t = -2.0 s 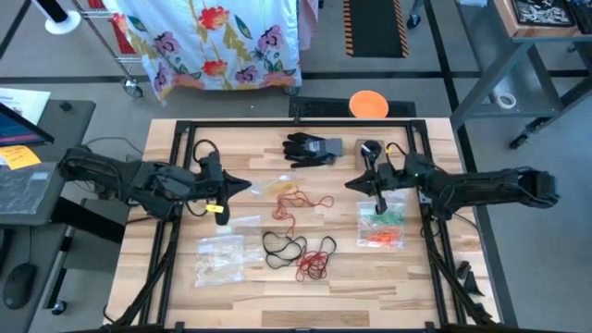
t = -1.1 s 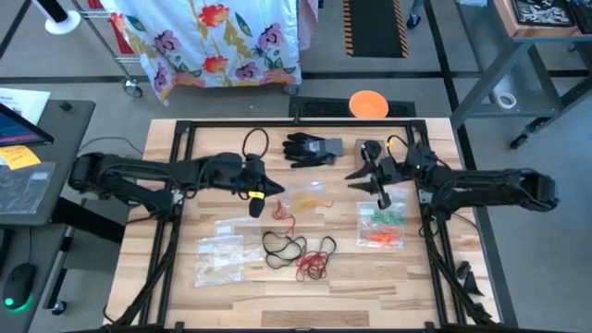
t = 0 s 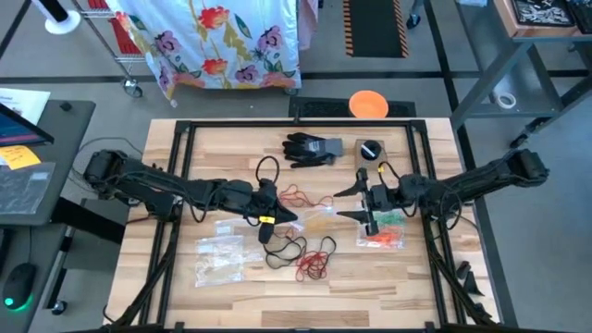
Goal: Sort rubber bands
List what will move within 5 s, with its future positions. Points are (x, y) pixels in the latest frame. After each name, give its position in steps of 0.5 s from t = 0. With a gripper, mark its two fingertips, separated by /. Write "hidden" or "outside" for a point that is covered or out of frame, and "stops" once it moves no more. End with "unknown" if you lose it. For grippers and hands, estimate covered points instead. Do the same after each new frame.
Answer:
robot's left gripper: (297, 218)/(297, 218) (297, 218)/(297, 218) (297, 218)/(297, 218) (297, 219)/(297, 219) (299, 208)/(299, 217) (326, 205)/(325, 219) (334, 200)/(334, 216) (329, 199)/(330, 214) (329, 198)/(330, 212) (329, 200)/(330, 209) (329, 198)/(330, 206)
robot's right gripper: (337, 212)/(335, 196) (332, 209)/(331, 202) (332, 207)/(331, 204) (331, 206)/(331, 206) (331, 207)/(331, 207) (331, 204)/(331, 204) (331, 207)/(331, 207) (333, 205)/(333, 205) stops

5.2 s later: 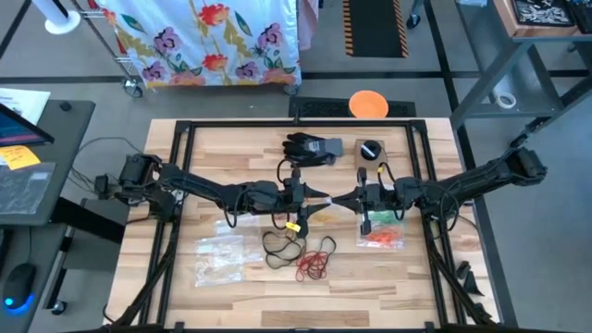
robot's left gripper: (329, 196)/(330, 204) (329, 200)/(330, 201) (329, 201)/(329, 201) (329, 201)/(329, 202) (326, 205)/(326, 206) (323, 203)/(323, 203) stops
robot's right gripper: (332, 201)/(332, 201) (332, 201)/(332, 201) (332, 201)/(332, 201) (336, 198)/(336, 198) (347, 192)/(347, 192) (346, 203)/(346, 197) (331, 209)/(331, 192) (328, 203)/(328, 198) (329, 200)/(329, 200) (334, 197)/(334, 197) (336, 196)/(336, 196)

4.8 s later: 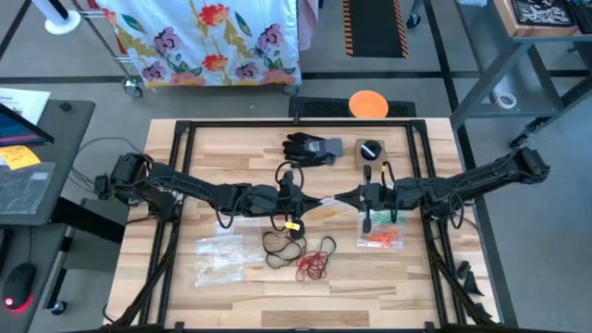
robot's left gripper: (320, 204)/(320, 204) (320, 205)/(320, 205) (321, 204)/(321, 207) (321, 188)/(325, 202) (325, 187)/(329, 201) (326, 188)/(330, 202) (326, 191)/(328, 201) (327, 192)/(329, 202) (327, 192)/(329, 200) (327, 199)/(327, 200) (319, 206)/(319, 207)

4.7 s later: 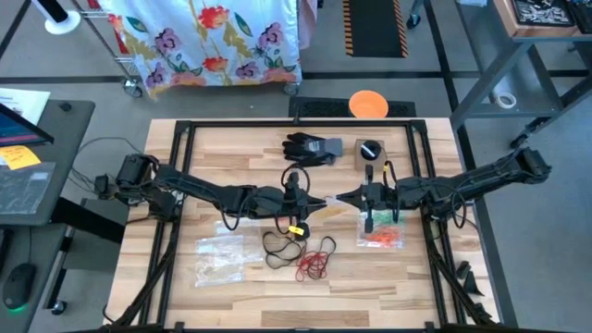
clear zip bag of yellow rubber bands: (323, 208) (321, 210) (320, 211) (317, 211) (317, 214) (334, 225) (362, 239) (389, 253) (392, 254) (388, 251) (385, 248)
robot's left gripper: (326, 203)/(326, 205) (313, 209)/(313, 210) (294, 217)/(294, 218) (297, 215)/(297, 216) (297, 216)/(297, 217) (297, 218)/(297, 219) (296, 217)/(297, 224) (282, 210)/(283, 220) (291, 219)/(292, 230) stops
robot's right gripper: (337, 196)/(337, 196) (337, 196)/(337, 196) (337, 196)/(337, 196) (338, 196)/(338, 193) (331, 209)/(329, 196) (317, 218)/(315, 207) (322, 210)/(322, 210) (374, 228)/(374, 228) (393, 254)/(393, 254) (386, 229)/(386, 228) (388, 225)/(391, 214)

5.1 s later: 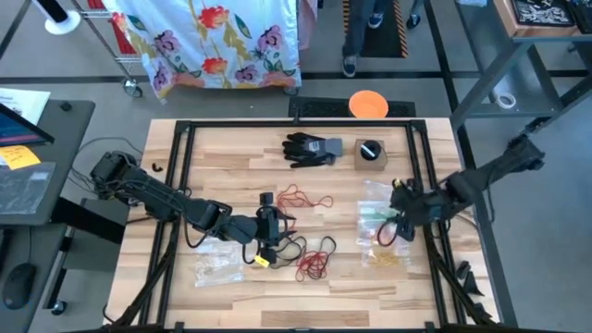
empty clear zip bag: (240, 240) (240, 240) (240, 240) (240, 240) (244, 240) (262, 239) (284, 219) (295, 208) stops
robot's left gripper: (296, 219)/(296, 230) (278, 219)/(280, 229) (232, 215)/(235, 223) (238, 213)/(240, 220) (236, 218)/(237, 222) (263, 219)/(263, 219) (286, 216)/(286, 216) (305, 206)/(305, 206) stops
robot's right gripper: (388, 221)/(391, 209) (347, 233)/(345, 220) (324, 244)/(322, 232) (325, 241)/(323, 229) (325, 238)/(323, 226) (321, 232)/(321, 220) (311, 208)/(313, 200) (308, 216)/(310, 208) (308, 214)/(309, 205) (309, 212)/(311, 204) (310, 211)/(311, 209)

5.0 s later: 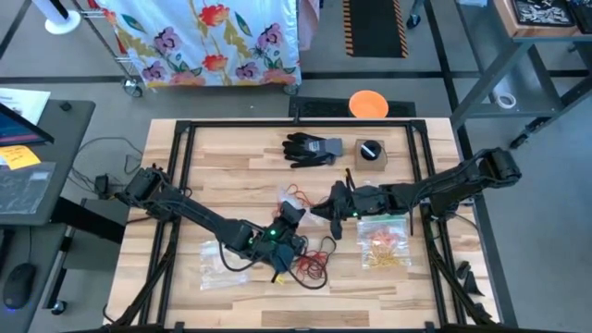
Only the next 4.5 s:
empty clear zip bag: (299, 207) (301, 207) (301, 207) (301, 207) (302, 209) (302, 209) (304, 206) (309, 202) (310, 201) (314, 201)
robot's left gripper: (305, 210)/(305, 210) (307, 215)/(306, 217) (303, 196)/(308, 205) (314, 201)/(315, 211) (310, 200)/(311, 209) (301, 198)/(303, 208) (308, 201)/(309, 202) stops
robot's right gripper: (310, 211)/(311, 209) (312, 202)/(312, 202) (314, 203)/(314, 203) (314, 204)/(314, 204) (314, 208)/(314, 208) (313, 208)/(313, 208) (314, 208)/(314, 208) (317, 195)/(319, 191) (318, 197)/(326, 186) (320, 194)/(320, 193)

